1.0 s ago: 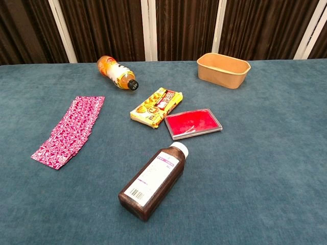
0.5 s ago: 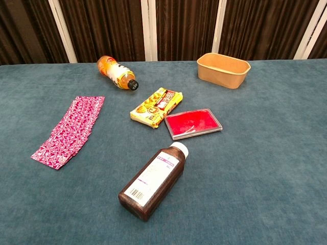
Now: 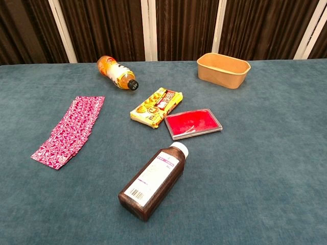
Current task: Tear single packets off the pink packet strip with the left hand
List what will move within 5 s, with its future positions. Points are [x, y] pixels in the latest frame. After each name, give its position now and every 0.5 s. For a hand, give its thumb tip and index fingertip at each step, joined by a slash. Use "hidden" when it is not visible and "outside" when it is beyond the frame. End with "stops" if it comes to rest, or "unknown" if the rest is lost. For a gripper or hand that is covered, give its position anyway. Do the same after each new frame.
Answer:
pink patterned packet: [54, 154] [54, 154] [54, 154] [54, 154] [54, 154] [54, 155] [40, 163] [25, 173] [20, 177] stops
left robot hand: outside outside [0, 148]/[1, 131] [0, 153]/[25, 136] [15, 160]/[46, 147] [21, 165]/[53, 152] [7, 174]/[39, 161] [0, 182]/[23, 170] [0, 167]/[29, 153] [17, 154]/[50, 143] [26, 157]/[56, 148]

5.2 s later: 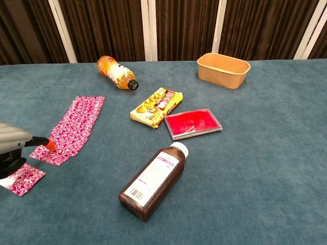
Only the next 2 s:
pink patterned packet: [52, 152] [28, 151] [14, 151] stops
left robot hand: [25, 160]/[54, 151] [7, 158]/[29, 149] [0, 155]/[8, 144] [0, 152]/[3, 138] outside

